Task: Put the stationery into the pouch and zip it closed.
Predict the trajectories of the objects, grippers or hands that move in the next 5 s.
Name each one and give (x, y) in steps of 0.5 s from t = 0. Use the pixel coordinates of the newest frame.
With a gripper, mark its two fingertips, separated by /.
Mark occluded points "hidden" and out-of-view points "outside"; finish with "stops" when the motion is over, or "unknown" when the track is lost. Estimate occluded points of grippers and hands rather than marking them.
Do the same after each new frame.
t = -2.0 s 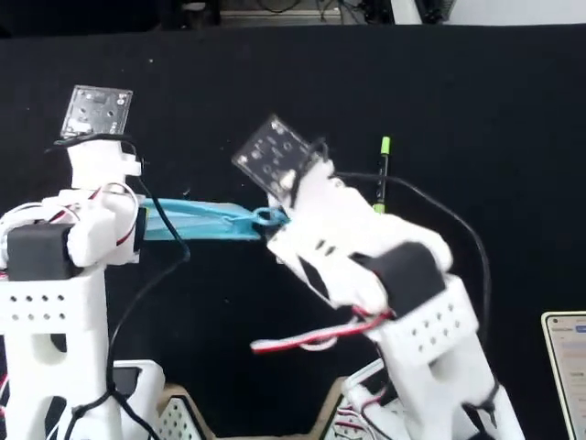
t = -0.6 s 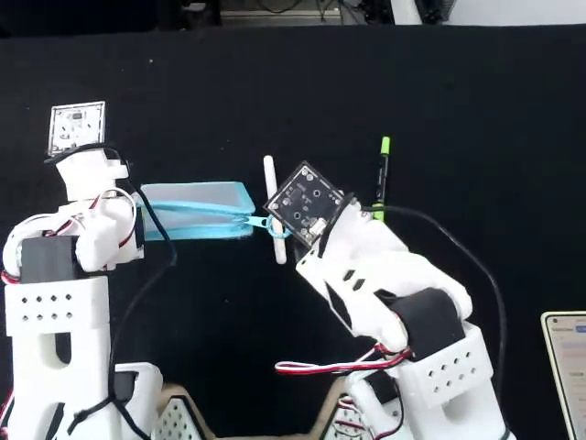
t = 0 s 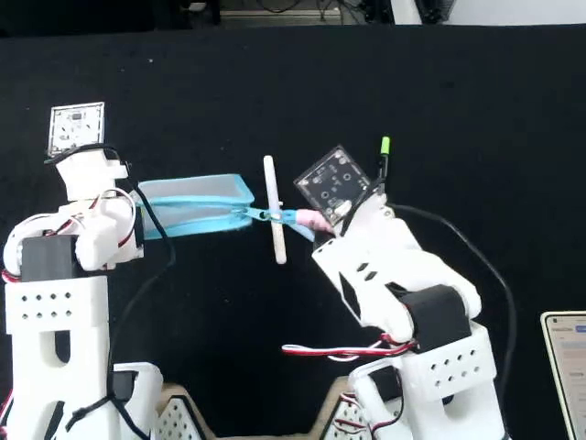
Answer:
green and white glue stick: hidden (347, 225) (347, 225) (347, 225) (351, 225) (355, 225) (357, 217) (363, 212) (419, 229) (453, 254) (459, 261)
right gripper: (319, 226)/(327, 218) (337, 231)/(374, 203) (342, 214)/(381, 205) (340, 217)/(378, 209) (342, 223)/(376, 214) (346, 225)/(375, 218) (349, 220)/(371, 215) (354, 214)/(375, 210) (409, 229)/(431, 228) (444, 252)/(465, 256) (451, 257)/(473, 262)

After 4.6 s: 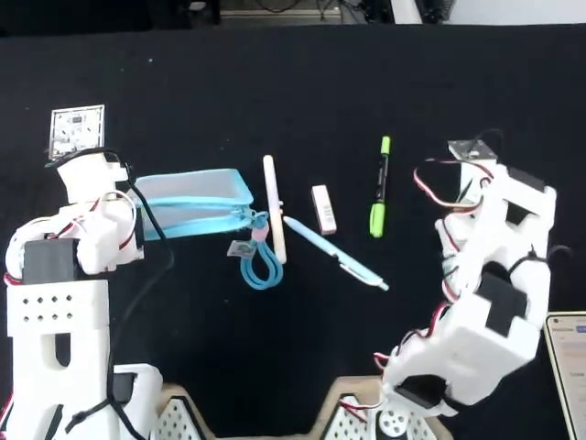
green and white glue stick: (458, 259) (459, 261) (461, 263) (464, 262) (468, 257) (475, 231) (384, 229) (292, 227) (201, 225) (188, 221) (180, 221)
right gripper: (450, 257)/(471, 261) (452, 257)/(474, 262) (454, 257)/(477, 263) (457, 255)/(477, 261) (460, 251)/(480, 258) (464, 225)/(487, 232) (370, 229)/(393, 224) (276, 232)/(300, 215) (181, 236)/(206, 207) (173, 230)/(192, 202) (166, 232)/(183, 204)

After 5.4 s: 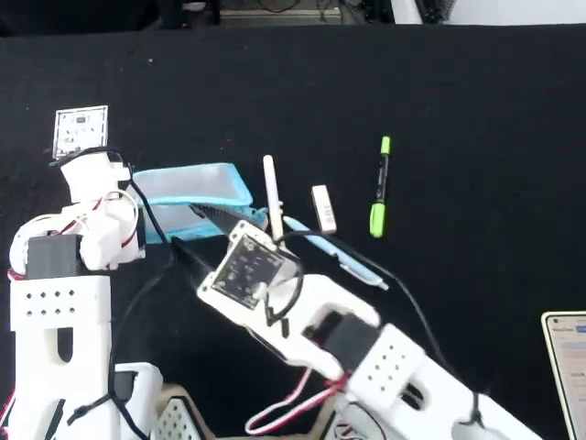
pink and white eraser: (324, 209) (324, 209) (324, 209) (324, 209) (325, 209) (331, 208) (362, 195) hidden hidden hidden hidden
right gripper: (172, 238)/(190, 204) (294, 204)/(327, 176) (320, 198)/(364, 183) (317, 213)/(356, 203) (316, 213)/(352, 203) (322, 210)/(347, 204) (353, 196)/(372, 194) (432, 197)/(451, 203) (436, 204)/(454, 210) (445, 203)/(463, 209) (451, 207)/(472, 214)

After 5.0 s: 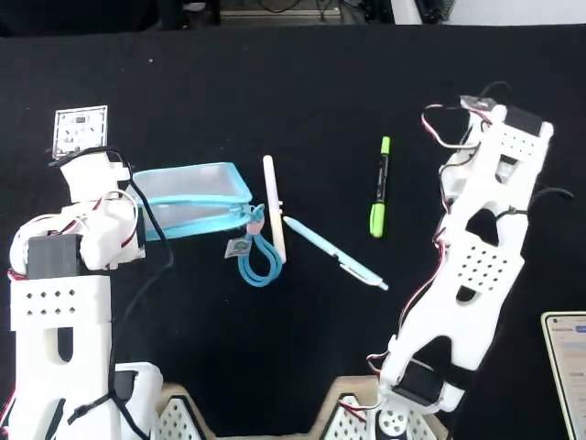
pink and white eraser: hidden hidden hidden (405, 221) (301, 203) (227, 214) (204, 218) (192, 205) (190, 206) (191, 213) (188, 218)
right gripper: (451, 207)/(472, 214) (451, 210)/(469, 216) (457, 198)/(475, 204) (395, 214)/(416, 211) (287, 207)/(312, 190) (213, 222)/(236, 200) (189, 226)/(209, 204) (178, 212)/(198, 192) (176, 211)/(198, 185) (176, 220)/(201, 189) (174, 228)/(201, 196)

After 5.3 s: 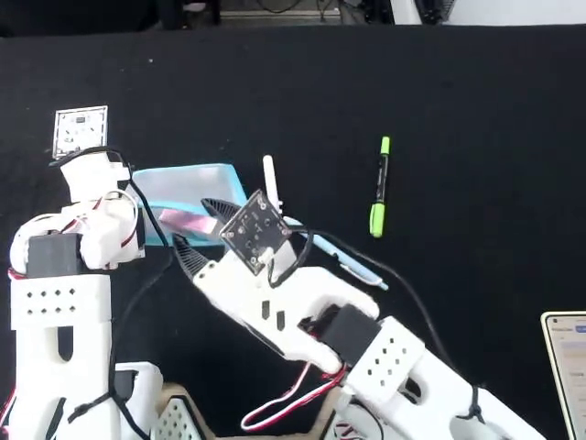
light blue pen: (335, 253) (335, 253) (335, 253) (335, 253) (335, 253) (334, 255) (333, 257) (339, 260) (359, 262) (348, 253) (357, 250)
right gripper: (173, 234)/(201, 201) (223, 212)/(255, 182) (325, 185)/(368, 172) (351, 202)/(392, 194) (342, 233)/(375, 212) (336, 247)/(364, 224) (329, 259)/(351, 239) (331, 261)/(342, 249) (349, 260)/(359, 251) (337, 250)/(348, 241) (347, 246)/(357, 237)

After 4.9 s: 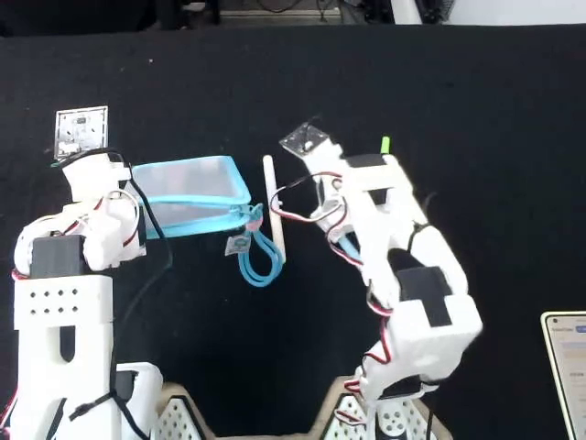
light blue pen: (353, 252) (359, 248) (298, 252) (220, 225) (199, 215) (196, 211) (196, 210) (196, 210) (192, 213) (193, 211) (194, 208)
right gripper: (343, 249)/(353, 240) (344, 232)/(357, 223) (289, 235)/(304, 218) (221, 220)/(234, 204) (199, 216)/(211, 202) (204, 229)/(226, 198) (205, 238)/(219, 220) (199, 237)/(207, 227) (186, 247)/(193, 230) (193, 237)/(201, 222) (205, 220)/(213, 210)

